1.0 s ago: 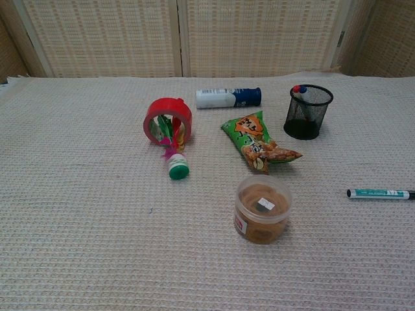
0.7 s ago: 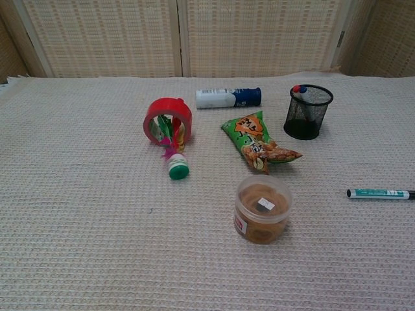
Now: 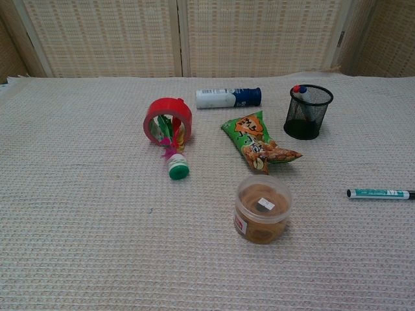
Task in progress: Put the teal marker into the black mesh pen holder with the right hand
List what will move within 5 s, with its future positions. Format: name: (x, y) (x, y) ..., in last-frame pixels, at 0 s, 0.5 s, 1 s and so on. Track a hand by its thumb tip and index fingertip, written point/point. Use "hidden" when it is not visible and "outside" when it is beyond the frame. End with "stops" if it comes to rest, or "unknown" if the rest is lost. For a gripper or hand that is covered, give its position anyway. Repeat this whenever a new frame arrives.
teal marker: (383, 194) (383, 194) (383, 194) (384, 194) (385, 192) (373, 132) (361, 55) (307, 55) (297, 82) (305, 88) (300, 93)
red-capped marker: (304, 108) (304, 108) (304, 108) (304, 108) (304, 108) (304, 108) (304, 108) (304, 108) (310, 112) (314, 112) (307, 112)
blue-capped marker: (309, 108) (309, 108) (309, 108) (309, 108) (309, 108) (309, 108) (309, 108) (309, 108) (317, 107) (321, 105) (315, 108)
five-fingered robot hand: outside (414, 153)/(392, 133) (362, 198)/(341, 178) (364, 200)/(350, 186) (364, 197)/(358, 187) (358, 127)/(356, 114) (358, 33)/(356, 22) (304, 37)/(306, 26) (290, 65)/(293, 55) (303, 67)/(304, 58) (320, 48)/(314, 41)

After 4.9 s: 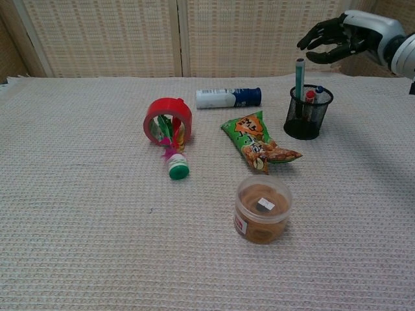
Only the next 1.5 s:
teal marker: (300, 89) (302, 109) stops
five-fingered robot hand: (306, 54)/(301, 49) (374, 23)/(365, 10) outside outside

